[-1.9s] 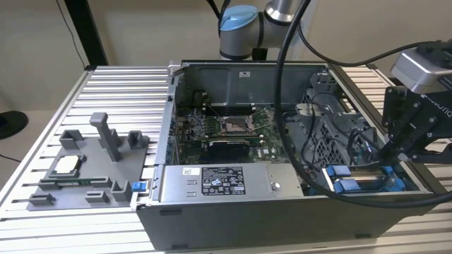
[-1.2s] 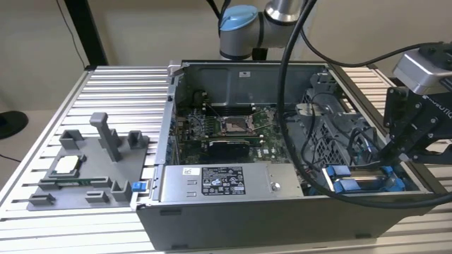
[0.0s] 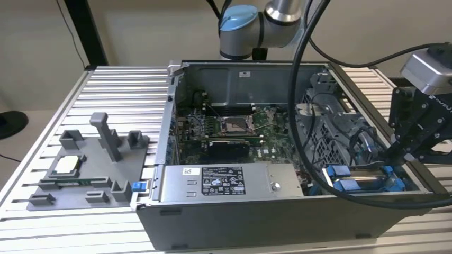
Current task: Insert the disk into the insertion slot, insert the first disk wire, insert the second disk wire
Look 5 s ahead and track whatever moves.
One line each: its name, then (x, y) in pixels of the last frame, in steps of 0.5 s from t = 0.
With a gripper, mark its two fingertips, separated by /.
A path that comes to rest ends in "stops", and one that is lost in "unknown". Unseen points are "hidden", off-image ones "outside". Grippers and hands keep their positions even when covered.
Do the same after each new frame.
gripper: (392, 159)/(392, 159) (392, 159)/(392, 159) (392, 160)/(392, 160) (391, 160)/(391, 160) (390, 161)/(390, 161) (387, 160)/(387, 160) (386, 159)/(386, 159) (386, 159)/(386, 159) (386, 159)/(386, 159) (384, 157)/(384, 157) (380, 156)/(380, 156)

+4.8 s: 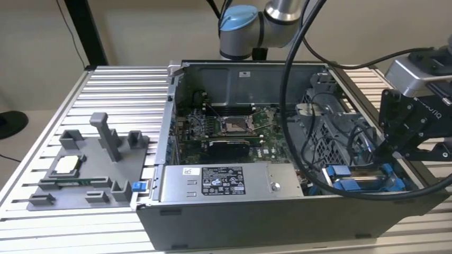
gripper: (382, 157)/(382, 157) (379, 157)/(379, 157) (379, 157)/(379, 157) (376, 158)/(376, 158) (376, 158)/(376, 158) (375, 159)/(375, 159) (374, 160)/(374, 160) stops

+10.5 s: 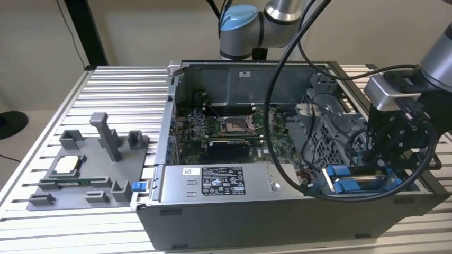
gripper: (369, 166)/(369, 166) (367, 161)/(373, 170) (361, 142)/(387, 184) (362, 141)/(388, 183) (364, 138)/(391, 180) (366, 134)/(395, 177) (369, 130)/(399, 172) (372, 125)/(403, 168) (375, 124)/(406, 167) (383, 124)/(416, 166) (398, 149)/(398, 149)

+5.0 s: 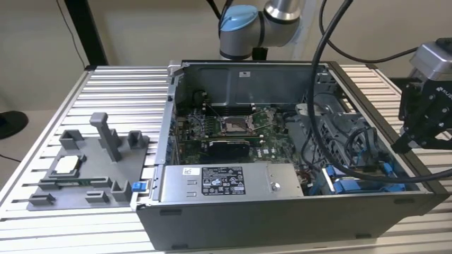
gripper: (398, 149)/(398, 149) (388, 126)/(421, 168) (386, 127)/(418, 169) (383, 129)/(414, 171) (380, 130)/(411, 172) (379, 130)/(409, 172) (378, 129)/(408, 170) (378, 129)/(407, 169) (378, 129)/(407, 170) (378, 129)/(407, 170) (386, 153)/(386, 153)

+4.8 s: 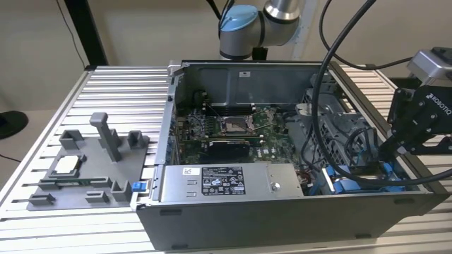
thin black disk data cable: (364, 139) (364, 139) (364, 139) (364, 138) (365, 136) (366, 135) (367, 133) (366, 132) (365, 131) stops
gripper: (386, 153)/(386, 153) (386, 153)/(386, 153) (386, 153)/(386, 153) (386, 153)/(386, 153) (387, 151)/(387, 151) (389, 148)/(389, 148) (391, 145)/(391, 145) (391, 143)/(391, 143) (389, 142)/(389, 142) (387, 142)/(387, 142) (384, 141)/(384, 141)

